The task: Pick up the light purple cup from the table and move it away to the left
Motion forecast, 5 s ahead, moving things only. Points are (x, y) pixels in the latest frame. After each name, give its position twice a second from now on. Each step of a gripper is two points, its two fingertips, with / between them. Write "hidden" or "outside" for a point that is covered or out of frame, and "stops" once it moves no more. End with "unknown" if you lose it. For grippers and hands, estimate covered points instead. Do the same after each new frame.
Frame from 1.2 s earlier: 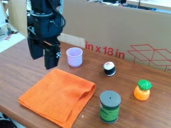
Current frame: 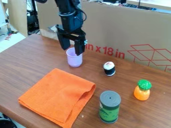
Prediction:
light purple cup: (75, 57) (74, 57) (73, 57) (71, 56) (68, 55) (66, 53) hidden hidden hidden hidden hidden
black robot gripper: (67, 48)/(80, 54) (68, 51)/(81, 56) (69, 53)/(82, 59) (70, 55)/(80, 60) (71, 57)/(77, 60) (64, 58)/(67, 59) (29, 56)/(32, 57) (1, 54)/(3, 56) outside outside outside

